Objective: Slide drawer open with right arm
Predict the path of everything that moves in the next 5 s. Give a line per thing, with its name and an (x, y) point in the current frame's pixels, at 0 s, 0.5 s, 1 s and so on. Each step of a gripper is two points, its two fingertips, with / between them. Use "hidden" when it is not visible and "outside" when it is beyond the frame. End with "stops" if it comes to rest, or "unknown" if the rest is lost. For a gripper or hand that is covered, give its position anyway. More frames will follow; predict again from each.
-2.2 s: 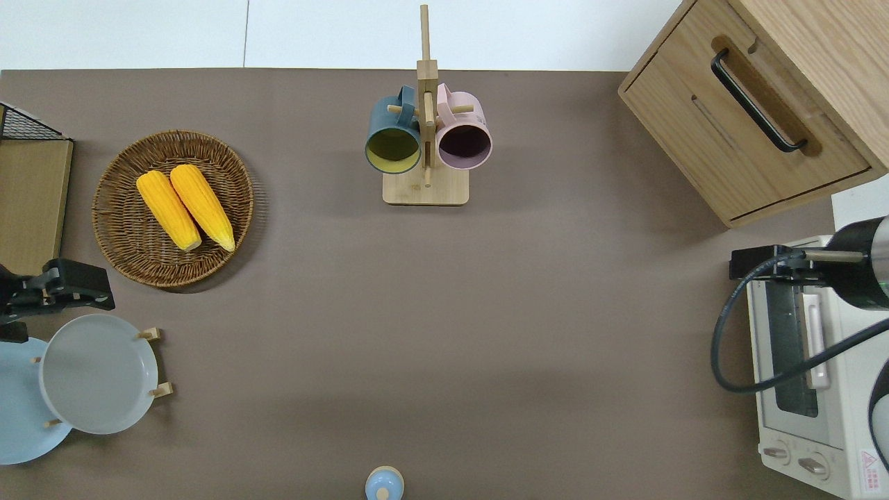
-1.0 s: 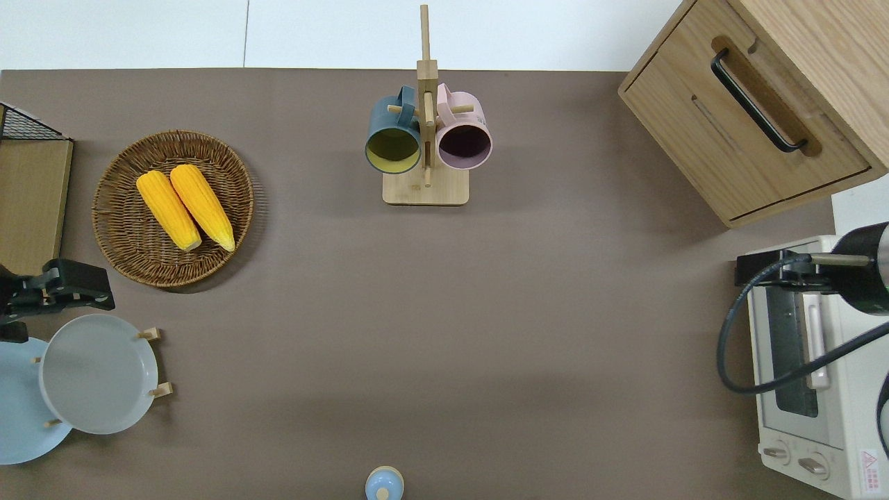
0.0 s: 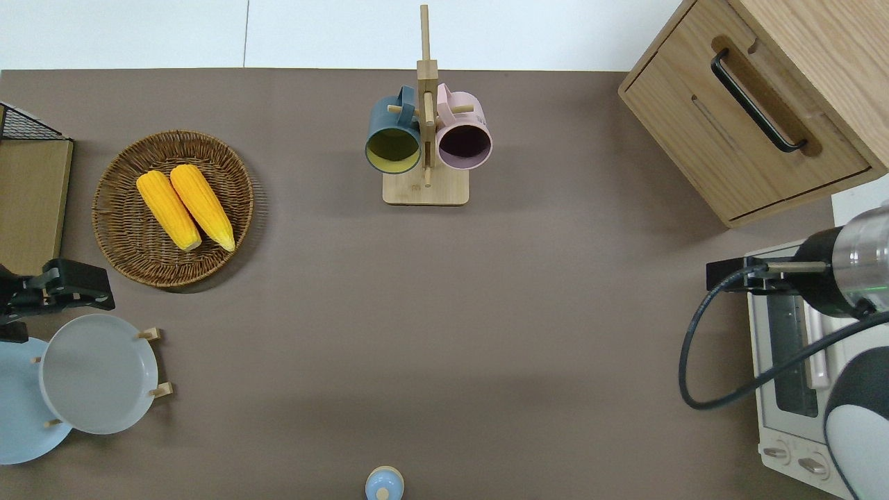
robot's right gripper: (798, 285)/(718, 282) (780, 279)/(698, 282) (772, 272)/(690, 280) (752, 256)/(673, 277) (728, 238)/(661, 268) (711, 225)/(661, 259) (717, 195)/(678, 231) (733, 164)/(698, 201) (748, 134)/(712, 170) (761, 112)/(724, 146) (780, 99)/(749, 125)

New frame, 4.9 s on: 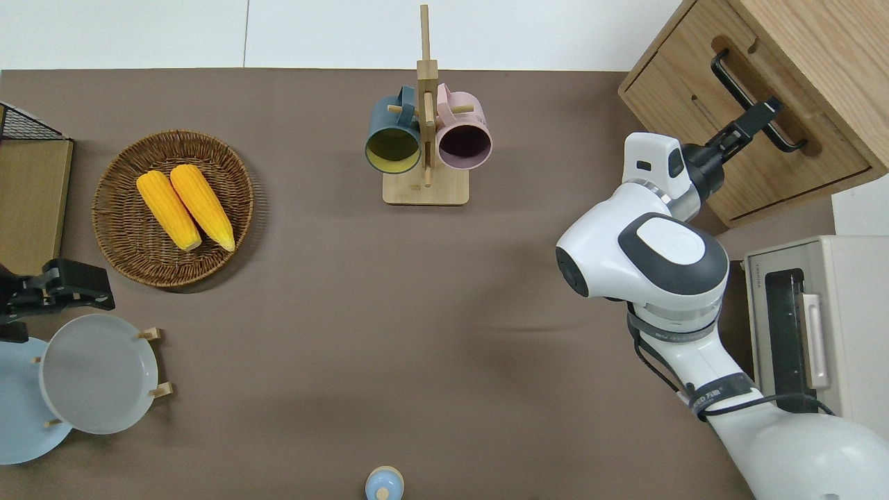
wooden drawer with black handle: (838, 46) (837, 46) (835, 47) (788, 82) (744, 115) (718, 136) (703, 147) (694, 154) stops
small green carton: hidden hidden hidden (763, 125) (722, 156) (696, 176) (682, 187) (673, 194) stops
robot's right gripper: (781, 98)/(747, 128) (779, 97)/(761, 112) (769, 101)/(761, 107) (716, 142)/(708, 148) (672, 177)/(664, 182) (645, 201)/(637, 206) (632, 214)/(624, 219) (624, 222)/(616, 227) (633, 220)/(614, 232) (640, 218)/(601, 243) (619, 244)/(574, 266)

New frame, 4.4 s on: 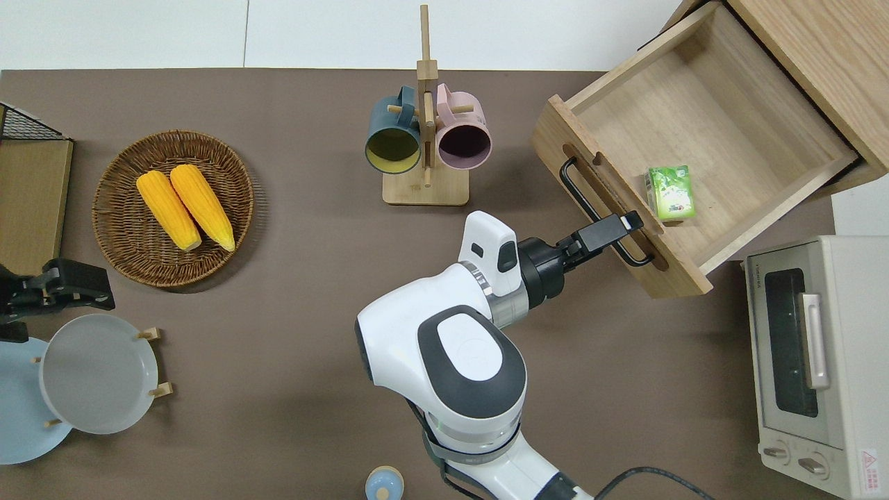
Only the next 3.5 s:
robot's right gripper: (640, 218)/(602, 242) (620, 239)/(579, 262) (640, 256)/(577, 274) (719, 267)/(634, 270) (806, 270)/(720, 260) (850, 271)/(773, 256) (864, 269)/(788, 256) (859, 267)/(783, 256)

